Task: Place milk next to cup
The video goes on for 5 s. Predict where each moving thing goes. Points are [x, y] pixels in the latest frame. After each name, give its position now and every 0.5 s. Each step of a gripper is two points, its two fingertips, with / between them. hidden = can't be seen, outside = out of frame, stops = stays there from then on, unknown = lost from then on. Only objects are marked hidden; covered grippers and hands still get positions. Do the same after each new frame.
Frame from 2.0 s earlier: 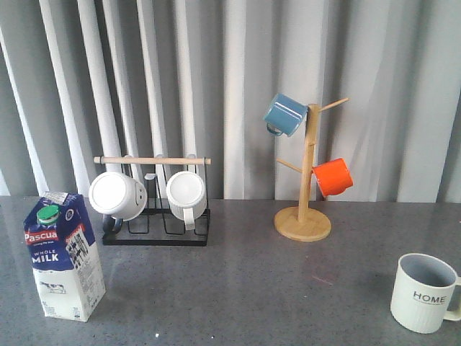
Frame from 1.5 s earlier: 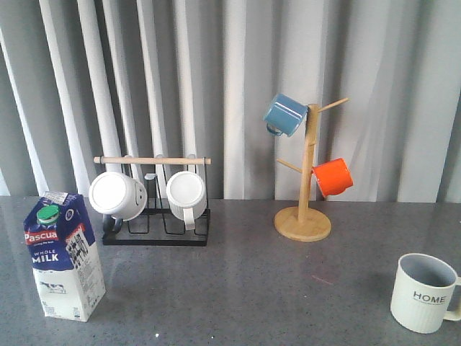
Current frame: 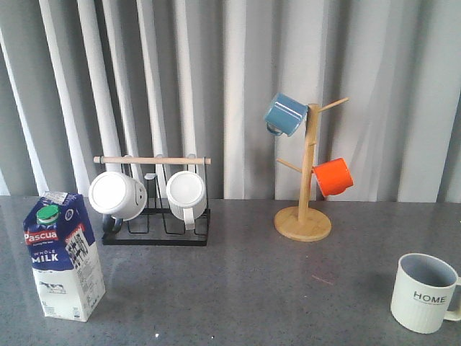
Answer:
robot's left gripper: outside outside/[0, 243] outside/[15, 245] stops

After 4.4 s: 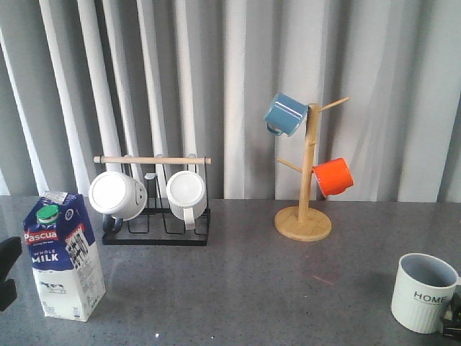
white HOME mug: [427, 293] [432, 293] [392, 275] [283, 253] [274, 283] stops
robot's left gripper: outside/[15, 245] outside/[15, 245] outside/[15, 245] outside/[15, 245] outside/[15, 245] outside/[15, 245] outside/[15, 245] outside/[15, 245] outside/[15, 245] outside/[15, 245] outside/[13, 231]
robot's right gripper: outside outside [420, 267]/[422, 267] [308, 247]/[310, 247] [302, 277]/[305, 277] [304, 288]/[321, 286] [355, 233]/[375, 226] [451, 170]/outside outside outside outside

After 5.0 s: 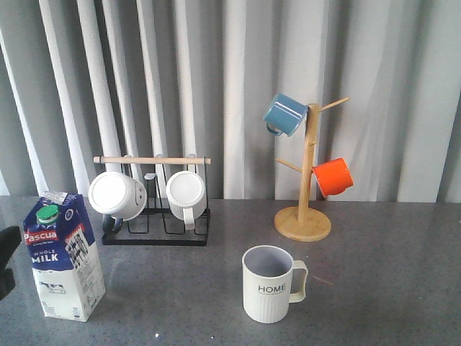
blue and white milk carton: [65, 257] [65, 257] [65, 257] [64, 256] [63, 254] [79, 231] [135, 233] [202, 253] [207, 262] stops
robot's left gripper: outside/[13, 232] [14, 181]/[65, 182] [37, 215]/[83, 215] [39, 217]/[71, 216] [44, 217]/[66, 216] [55, 194]/[77, 193] [116, 199]/[141, 198] [184, 220]/[208, 219] [192, 230]/[215, 230] [196, 226]/[219, 226] [196, 226]/[219, 226]

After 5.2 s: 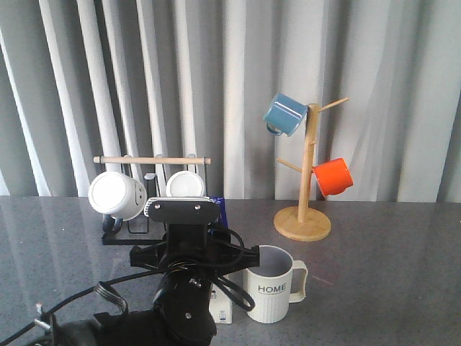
robot's left gripper: [195, 227]/[218, 227] [182, 229]/[229, 230] [170, 143]/[187, 142] [177, 101]/[177, 101] [272, 207]/[272, 207] [30, 316]/[31, 316] outside outside outside stops

